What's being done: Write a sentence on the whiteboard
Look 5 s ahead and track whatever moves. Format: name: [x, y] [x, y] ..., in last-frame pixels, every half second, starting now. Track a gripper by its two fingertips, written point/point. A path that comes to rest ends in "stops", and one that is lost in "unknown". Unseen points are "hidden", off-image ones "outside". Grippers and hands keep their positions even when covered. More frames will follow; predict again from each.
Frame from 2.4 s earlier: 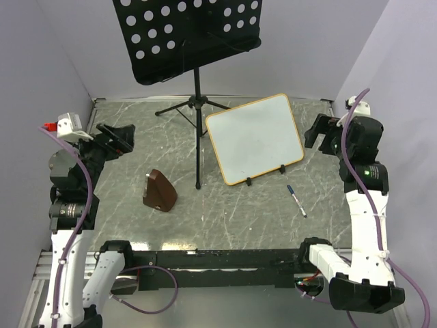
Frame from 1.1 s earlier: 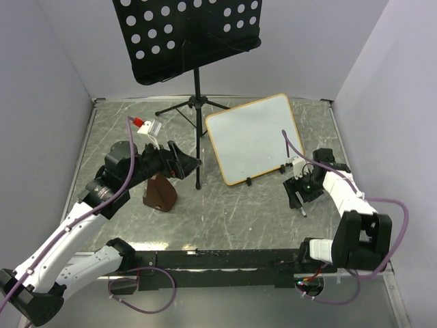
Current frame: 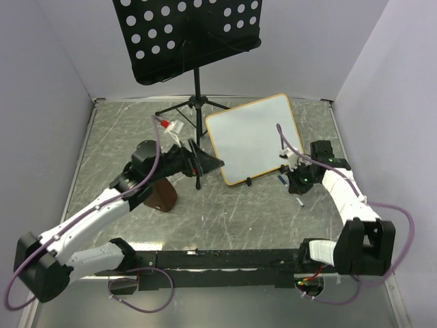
white marker pen: [294, 194] [280, 194] [266, 194] [252, 180] [244, 160] [242, 148] [241, 145] [240, 145] [240, 147] [239, 149] [246, 155]
blue marker cap: [282, 180] [268, 181] [254, 183] [238, 172] [229, 155] [226, 146] [224, 143] [224, 144] [223, 145] [223, 147] [216, 155]
robot's left gripper: [211, 162]/[223, 162] [237, 176]/[249, 173] [243, 179]/[250, 178] [242, 176]/[242, 176] [229, 149]/[229, 148] [227, 143]/[227, 143] [224, 142]/[224, 141] [224, 142]/[224, 142] [224, 143]/[224, 142] [224, 145]/[224, 145] [213, 145]/[213, 145]
robot's right gripper: [290, 191]/[290, 191] [255, 188]/[255, 188] [254, 189]/[254, 189] [251, 191]/[254, 178] [250, 162]/[252, 153] [244, 158]/[243, 154] [239, 156]/[239, 154] [236, 151]/[236, 150] [236, 152]/[236, 152] [236, 157]/[235, 155] [237, 160]/[237, 159]

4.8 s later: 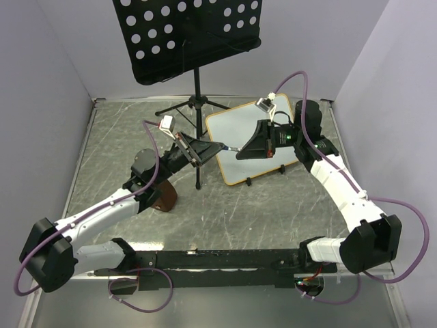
white marker pen: [239, 150] [253, 159] [267, 167] [273, 169] [275, 169] [272, 173] [270, 175] [268, 177] [268, 177] [268, 176] [272, 165]
blue marker cap: [223, 147] [210, 163] [204, 183] [211, 205] [204, 211] stops
robot's left gripper: [224, 145]/[224, 144] [178, 138]/[178, 138] [210, 183]/[211, 183] [211, 205]/[212, 205] [195, 206]/[211, 205] [208, 163]/[224, 159] [213, 158]/[227, 154] [221, 151]/[232, 149] [224, 147]/[233, 145] [231, 147]/[231, 147] [231, 142]/[231, 142]
robot's right gripper: [235, 157]/[235, 156] [245, 172]/[244, 172] [270, 172]/[270, 171] [274, 174]/[275, 173] [275, 174]/[276, 174] [272, 178]/[273, 177] [270, 181]/[270, 181] [269, 183]/[270, 182] [269, 182]/[269, 181] [269, 182]/[269, 181] [274, 170]/[274, 169]

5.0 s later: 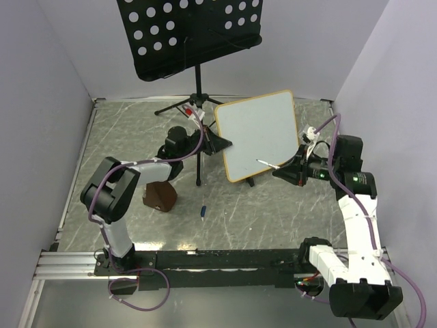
white marker pen: [272, 165] [276, 162] [277, 173] [273, 182] [270, 180] [266, 176] [266, 173] [265, 173] [265, 174] stops
yellow-framed whiteboard: [259, 135] [263, 140] [268, 179] stops
robot's left gripper: [231, 142]/[231, 142] [234, 148]/[234, 148] [238, 185]/[238, 185] [237, 188]/[238, 188] stops
robot's right gripper: [273, 171]/[274, 170] [277, 167]/[277, 166] [279, 178]/[279, 177] [276, 188]/[276, 186] [271, 185]/[272, 184] [267, 181]/[267, 179] [267, 178]/[268, 177] [267, 179]/[267, 177] [266, 179]/[267, 178] stops

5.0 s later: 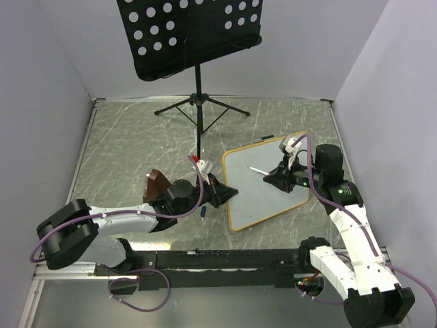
white marker pen: [262, 172] [259, 169] [256, 166] [253, 162] [252, 161] [252, 162] [250, 164] [248, 164] [247, 168] [250, 169] [247, 176]
robot's right gripper: [263, 178]/[264, 176] [261, 175]/[262, 174] [256, 170]/[257, 169] [255, 165]/[256, 164] [250, 165]/[251, 164] [254, 168]/[255, 166] [251, 168]/[252, 167] [248, 168]/[249, 167] [247, 173]/[248, 172] [252, 176]/[253, 175] [248, 183]/[249, 182]

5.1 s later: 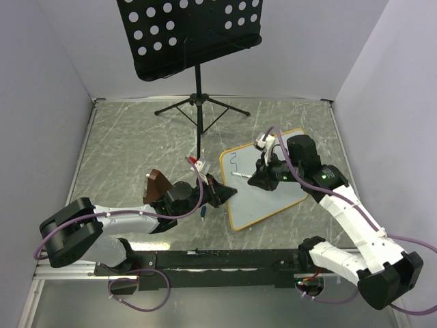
white marker pen: [247, 176] [250, 167] [253, 165] [255, 163] [255, 164] [254, 166] [256, 171] [258, 169] [259, 165] stops
robot's right gripper: [248, 181]/[249, 180] [252, 172]/[253, 171] [253, 171]/[254, 170] [257, 168]/[258, 167] [255, 165]/[256, 164] [255, 169]/[256, 167] [257, 178]/[258, 177] [259, 172]/[261, 171] stops

